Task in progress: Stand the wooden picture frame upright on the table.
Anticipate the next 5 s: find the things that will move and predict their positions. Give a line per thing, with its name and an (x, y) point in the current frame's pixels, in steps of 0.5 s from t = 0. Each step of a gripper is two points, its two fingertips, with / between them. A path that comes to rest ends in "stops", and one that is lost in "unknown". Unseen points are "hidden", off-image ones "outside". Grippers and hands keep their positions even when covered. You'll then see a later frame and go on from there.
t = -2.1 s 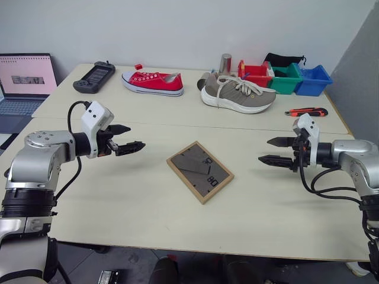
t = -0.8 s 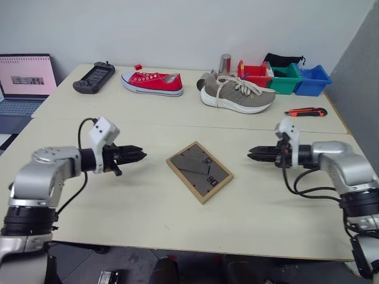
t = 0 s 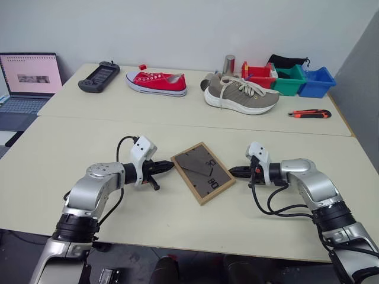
wooden picture frame: (203, 173) (201, 174) (199, 174) (198, 174) (197, 174) (196, 174) (194, 173) (190, 172) (187, 170) (192, 158) (200, 141)
left gripper: (174, 163)/(175, 165) (178, 160)/(178, 162) (179, 155)/(179, 157) (174, 156)/(175, 159) (166, 165)/(169, 167) (169, 176)/(176, 175) (172, 187)/(183, 183) (177, 187)/(187, 185) (181, 186)/(189, 187) (189, 178)/(194, 179) (198, 166)/(203, 166)
right gripper: (229, 170)/(229, 173) (223, 175)/(222, 177) (221, 180)/(221, 181) (226, 179)/(225, 181) (232, 173)/(231, 175) (224, 175)/(224, 177) (217, 177)/(216, 178) (210, 178)/(210, 181) (206, 177)/(206, 180) (219, 164)/(218, 168) (240, 143)/(237, 148)

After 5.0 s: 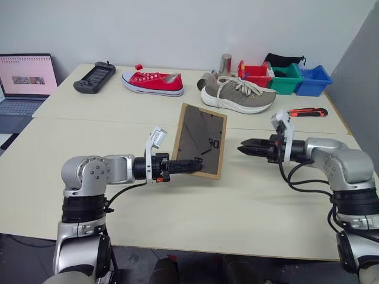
left gripper: (198, 166)/(203, 166) (197, 167)/(202, 167) (198, 171)/(203, 171) (198, 173)/(203, 173) (199, 172)/(204, 172) (203, 169)/(208, 169) (202, 170)/(207, 169) (204, 170)/(208, 170) (204, 172)/(209, 172) (202, 173)/(210, 169) (193, 171)/(205, 163)
right gripper: (240, 143)/(237, 148) (215, 122)/(209, 134) (212, 124)/(203, 139) (236, 125)/(227, 147) (243, 124)/(238, 150) (227, 112)/(224, 137) (229, 118)/(225, 140) (217, 124)/(216, 144) (210, 129)/(212, 140) (211, 133)/(213, 135) (212, 136)/(213, 139)

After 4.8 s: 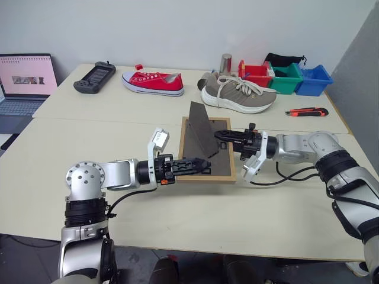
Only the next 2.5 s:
wooden picture frame: (206, 149) (203, 144) (200, 140) (197, 137) stops
left gripper: (200, 175)/(211, 164) (183, 164)/(196, 162) (167, 153)/(181, 160) (153, 142)/(169, 157) (154, 142)/(169, 158) (147, 142)/(163, 156)
right gripper: (214, 134)/(216, 137) (210, 140)/(209, 142) (206, 145)/(203, 147) (203, 149)/(198, 151) (214, 151)/(207, 164) (247, 156)/(240, 173)

